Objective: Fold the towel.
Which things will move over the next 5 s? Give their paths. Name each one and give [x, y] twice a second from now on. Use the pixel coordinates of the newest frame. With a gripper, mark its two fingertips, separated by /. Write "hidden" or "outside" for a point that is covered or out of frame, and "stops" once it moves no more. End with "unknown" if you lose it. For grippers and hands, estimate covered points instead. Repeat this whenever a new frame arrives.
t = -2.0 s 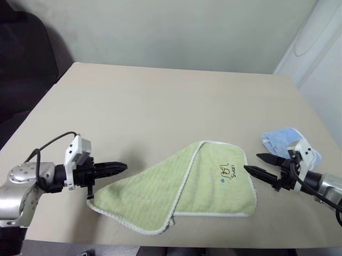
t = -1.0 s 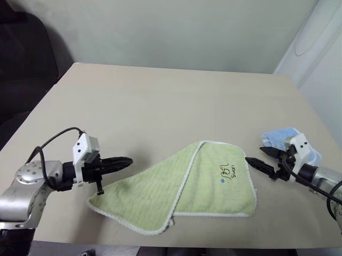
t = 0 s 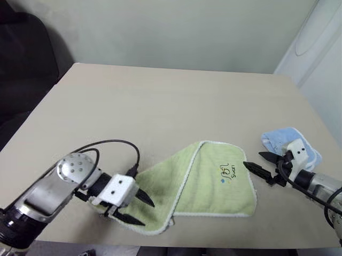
left gripper: [154, 206]/[145, 225] [164, 217]/[149, 241] [162, 226]/[146, 250] [165, 216]/[148, 244] [167, 212]/[150, 240] [161, 221]/[156, 230] [159, 222]/[157, 226] [162, 211]/[153, 229] [160, 215]/[151, 233] [158, 216]/[153, 225] [158, 204]/[157, 207]
right gripper: [243, 162]/[259, 153] [246, 168]/[263, 159] [250, 173]/[267, 164] [250, 174]/[268, 164] [249, 173]/[267, 164] [248, 171]/[265, 162] [247, 168]/[265, 159] [246, 168]/[263, 159] [246, 169]/[263, 159] [245, 168]/[263, 159] [243, 165]/[260, 156]

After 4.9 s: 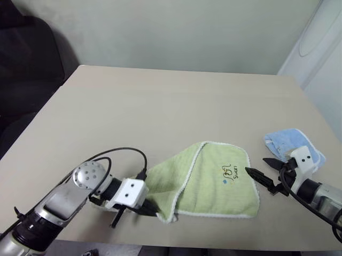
green towel with white trim: [182, 184] [182, 183] [177, 179] [174, 174] [175, 172] [176, 170] [183, 97] [196, 133] [193, 163] [193, 167] [196, 114]
left gripper: [159, 212]/[157, 215] [157, 168]/[156, 171] [142, 138]/[141, 141] [127, 124]/[126, 126] [122, 119]/[121, 122] [121, 118]/[119, 120] [108, 51]/[108, 54] [115, 119]/[114, 122] [111, 157]/[110, 159] [108, 154]/[107, 157] [106, 81]/[105, 84]
right gripper: [245, 167]/[262, 158] [235, 155]/[251, 146] [231, 151]/[247, 145] [234, 152]/[244, 148] [238, 150]/[242, 149] [240, 146]/[243, 146] [268, 87]/[269, 86] [275, 133]/[277, 132] [269, 173]/[271, 173] [276, 174]/[278, 174] [293, 109]/[296, 108]

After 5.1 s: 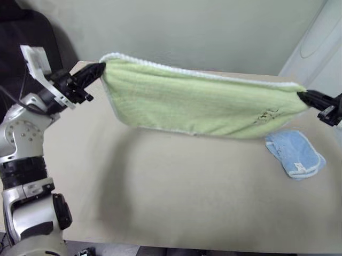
green towel with white trim: [197, 100] [196, 144] [193, 174] [192, 164] [193, 163] [194, 164] [194, 164] [194, 164] [193, 164] [186, 164] [188, 165]
left gripper: [105, 63]/[105, 66] [108, 122]/[107, 124] [111, 174]/[110, 177] [111, 147]/[110, 149] [117, 144]/[118, 146] [118, 146]/[126, 148] [107, 139]/[120, 143] [137, 126]/[149, 138] [159, 131]/[169, 145] stops
right gripper: [297, 93]/[299, 92] [285, 148]/[287, 147] [270, 182]/[273, 181] [267, 160]/[270, 159] [259, 157]/[263, 155] [254, 161]/[263, 155] [268, 153]/[282, 148] [268, 172]/[273, 175] [265, 176]/[270, 183] [253, 162]/[258, 173] [251, 170]/[254, 174]

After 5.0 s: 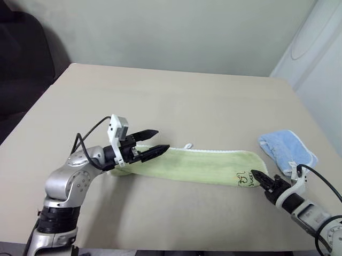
green towel with white trim: [188, 165] [193, 165] [199, 165] [196, 166] [200, 166] [203, 167] [193, 166] [191, 166] stops
left gripper: [159, 131]/[170, 146] [160, 131]/[172, 145] [162, 131]/[174, 144] [163, 130]/[175, 143] [164, 129]/[176, 142] [165, 129]/[177, 142] [169, 129]/[181, 142] [168, 129]/[181, 141] [168, 128]/[180, 140] stops
right gripper: [251, 170]/[254, 174] [248, 163]/[251, 166] [246, 156]/[248, 158] [238, 158]/[241, 160] [249, 162]/[251, 163] [259, 165]/[261, 166] [224, 164]/[227, 165] [211, 171]/[213, 172] [215, 169]/[220, 165] [219, 170]/[222, 170] [213, 177]/[216, 178]

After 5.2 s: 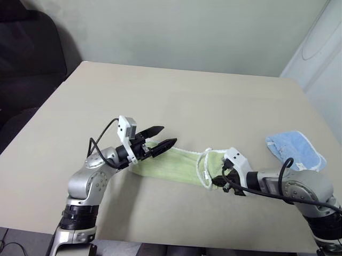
green towel with white trim: [189, 166] [189, 166] [188, 166] [188, 166] [189, 166] [190, 166] [189, 165] [194, 164] [209, 164] [220, 167] [222, 169]
left gripper: [164, 127]/[177, 139] [140, 128]/[154, 137] [118, 141]/[131, 145] [120, 163]/[124, 166] [141, 160]/[137, 166] [151, 153]/[148, 158] [147, 155]/[145, 157] [159, 153]/[158, 155] [198, 151]/[197, 153] [238, 167]/[237, 169] [239, 164]/[246, 177]
right gripper: [211, 180]/[213, 181] [212, 171]/[214, 172] [214, 157]/[216, 158] [214, 143]/[216, 144] [212, 140]/[214, 141] [214, 138]/[216, 139] [216, 138]/[218, 139] [222, 137]/[224, 137] [235, 135]/[238, 135] [249, 137]/[252, 137] [252, 136]/[255, 136]

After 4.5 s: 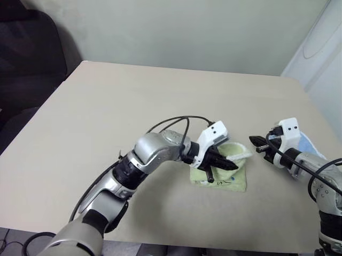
left gripper: [238, 167]/[237, 169] [239, 164]/[246, 177] [235, 162]/[245, 178] [225, 161]/[228, 169] [216, 166]/[215, 167] [214, 151]/[212, 152] [197, 138]/[196, 140] [192, 145]/[190, 148] [209, 161]/[205, 163] [205, 155]/[200, 157] [206, 163]/[201, 165]
right gripper: [249, 137]/[252, 137] [252, 136]/[255, 136] [250, 139]/[252, 139] [239, 149]/[241, 149] [230, 162]/[232, 162] [235, 159]/[237, 159] [242, 151]/[248, 149] [245, 150]/[258, 146] [244, 149]/[259, 146] [243, 150]/[259, 148] [242, 151]/[258, 149]

